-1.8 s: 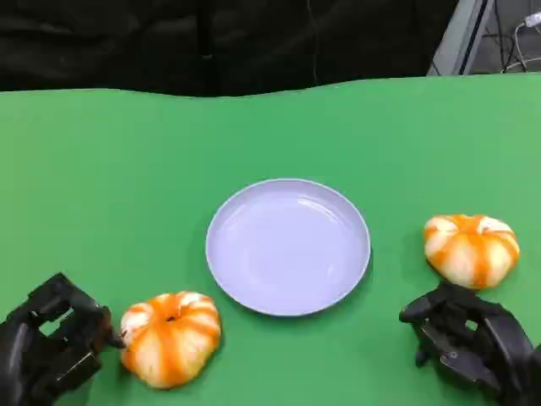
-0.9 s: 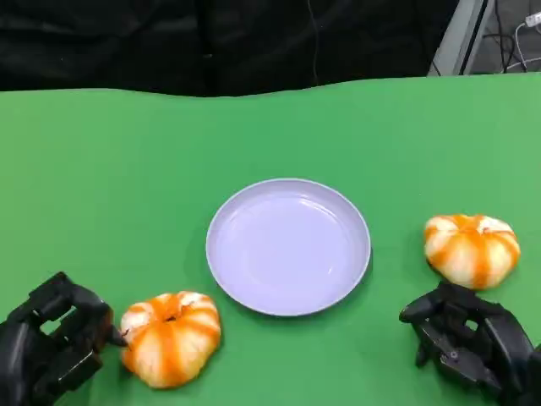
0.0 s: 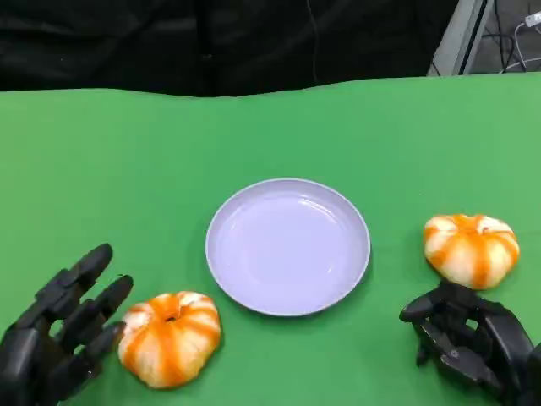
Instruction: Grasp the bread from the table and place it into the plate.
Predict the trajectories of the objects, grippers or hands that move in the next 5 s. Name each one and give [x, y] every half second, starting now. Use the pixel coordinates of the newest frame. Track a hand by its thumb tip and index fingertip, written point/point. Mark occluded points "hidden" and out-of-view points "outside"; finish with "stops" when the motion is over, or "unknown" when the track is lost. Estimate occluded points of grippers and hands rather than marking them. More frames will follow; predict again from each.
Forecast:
orange-striped bread bun: [171, 339] [171, 339] [168, 334] [167, 330] [166, 326] [163, 324] [159, 315] [155, 278] [180, 256] [224, 242] [268, 228]
left robot hand: [122, 326]/[109, 247] [172, 373]/[169, 271] [175, 374]/[192, 288] [175, 368]/[195, 290] [174, 360]/[194, 289] [169, 358]/[188, 294] [162, 352]/[180, 293] [155, 318]/[174, 255] [178, 295]/[199, 232] [221, 280]/[244, 219] [264, 265]/[289, 206]

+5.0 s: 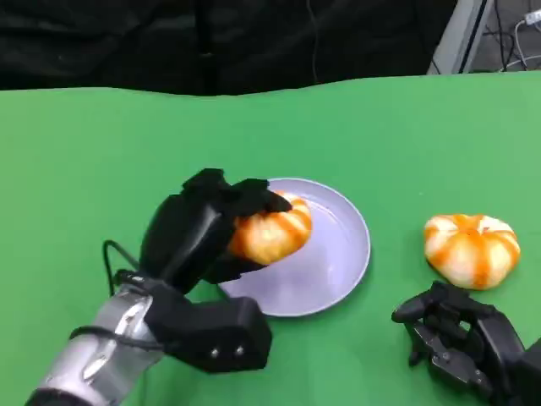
orange-striped bread bun: [268, 228] [294, 226] [292, 226] [283, 228] [281, 254] [275, 266] stops
left robot hand: [264, 265]/[289, 206] [291, 258]/[319, 207] [291, 258]/[317, 204] [284, 260]/[307, 201] [292, 257]/[308, 174] [292, 237]/[303, 157] [240, 214]/[249, 133] [158, 226]/[172, 164] [116, 290]/[134, 215] [86, 299]/[96, 230] [81, 301]/[90, 237]

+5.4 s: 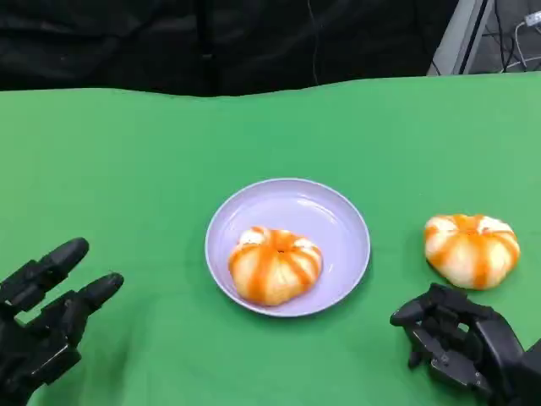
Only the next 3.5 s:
left robot hand: [76, 303]/[85, 242] [81, 303]/[96, 265] [86, 303]/[106, 288] [91, 308]/[95, 307] [92, 309]/[96, 308] [91, 312]/[95, 310] stops

